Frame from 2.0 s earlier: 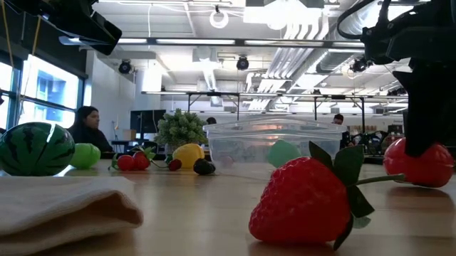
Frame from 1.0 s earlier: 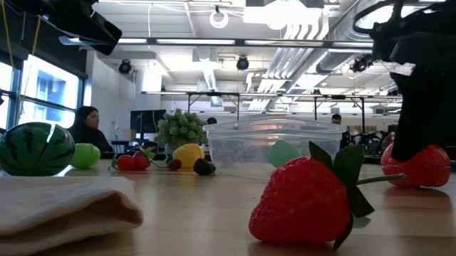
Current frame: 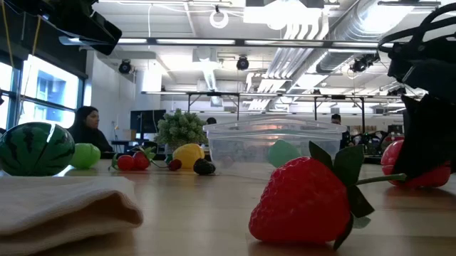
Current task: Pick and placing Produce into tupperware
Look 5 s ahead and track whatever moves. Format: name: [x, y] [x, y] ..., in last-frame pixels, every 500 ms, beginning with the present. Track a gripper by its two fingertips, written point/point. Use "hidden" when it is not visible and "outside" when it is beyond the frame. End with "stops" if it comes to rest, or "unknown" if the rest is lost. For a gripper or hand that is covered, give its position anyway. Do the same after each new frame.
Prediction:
red toy tomato: [416, 164] [416, 164] [414, 163] [363, 112] [311, 61] [273, 69] [264, 125] [264, 144] [264, 152] stops
green toy lime: [284, 155] [284, 155] [284, 155] [284, 155] [284, 155] [284, 155] [287, 155] [295, 155] [301, 155] stops
robot's right gripper: [390, 182]/[419, 183] [388, 186]/[410, 183] [390, 186]/[408, 183] [387, 180]/[404, 179] [330, 76]/[348, 79] [248, 79]/[264, 81] [251, 141]/[265, 143] [254, 151]/[265, 151] [250, 161]/[262, 158] [245, 138]/[262, 140] [261, 84]/[288, 95]

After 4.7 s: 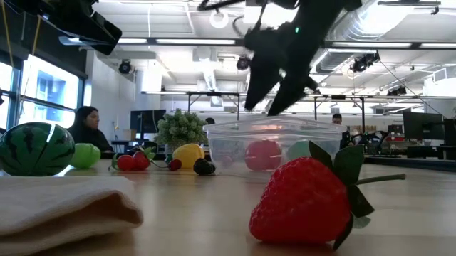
green toy lime: [304, 155] [304, 155] [304, 155] [307, 155] [310, 155] [312, 155] stops
robot's right gripper: [248, 111]/[269, 117] [267, 99]/[295, 111] [265, 139]/[294, 149] [268, 141]/[299, 151] [267, 155]/[299, 162] [265, 158]/[296, 164] [266, 159]/[293, 162] [270, 160]/[292, 163] [268, 159]/[288, 163] [270, 165]/[289, 169] [277, 167]/[289, 169]

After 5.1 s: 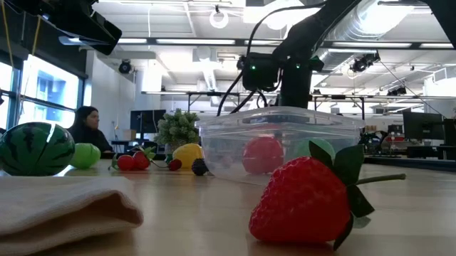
small red berry: hidden hidden hidden [278, 100] [287, 140] [289, 154] [289, 161] stops
robot's right gripper: [278, 167]/[289, 168] [278, 160]/[288, 161] [264, 94]/[273, 94] [269, 105]/[278, 105] [280, 150]/[289, 150] [277, 155]/[286, 155] [271, 153]/[289, 152] [257, 131]/[275, 131] [256, 134]/[273, 133] [264, 136]/[280, 134] [273, 138]/[288, 133]

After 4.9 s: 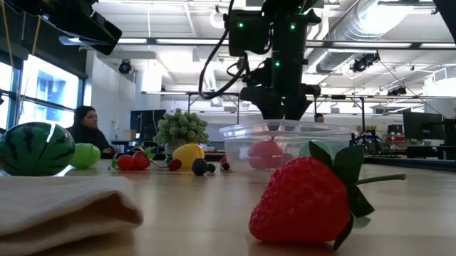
robot's right gripper: [272, 138]/[287, 133] [271, 136]/[286, 132] [260, 60]/[280, 74] [264, 73]/[287, 91] outside/[230, 7] [289, 0]/[257, 47] [329, 137]/[281, 138] [329, 174]/[275, 163] [324, 218]/[268, 189] [306, 244]/[263, 214] [312, 247]/[277, 224]

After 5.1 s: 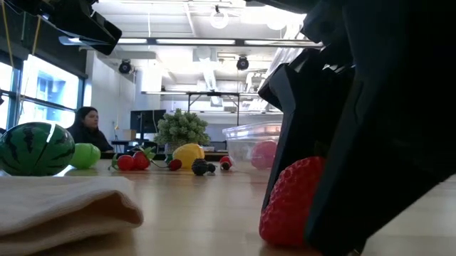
large red strawberry: [313, 201] [291, 98] hidden [284, 67] [286, 92] [287, 126] [288, 137] [288, 138] [288, 139] [289, 146] [290, 155]
robot's right gripper: [312, 247]/[277, 224] [280, 126]/[261, 131] outside [274, 40]/[277, 44] [278, 112]/[280, 113] [284, 133]/[285, 134] [286, 143]/[287, 143] [286, 143]/[287, 143] [288, 145]/[289, 145] [288, 152]/[289, 152] [290, 158]/[291, 157]

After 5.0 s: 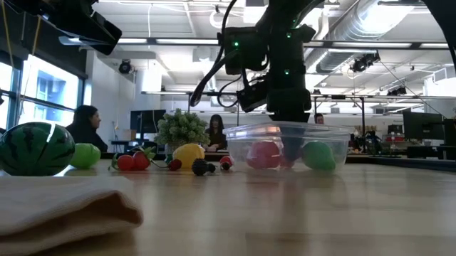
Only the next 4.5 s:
robot's left gripper: [112, 41]/[111, 40] [112, 41]/[111, 40] [112, 41]/[111, 40] [112, 41]/[111, 40] [112, 40]/[111, 40] [112, 40]/[111, 40] [112, 41]/[111, 40] [112, 40]/[111, 40] [112, 41]/[111, 40] [136, 15]/[135, 14]
robot's right gripper: [290, 158]/[291, 157] [290, 159]/[291, 157] [289, 139]/[290, 136] [291, 55]/[293, 55] [335, 14]/[335, 21] [331, 56]/[329, 58] [342, 50]/[340, 51] [351, 40]/[350, 41] stops

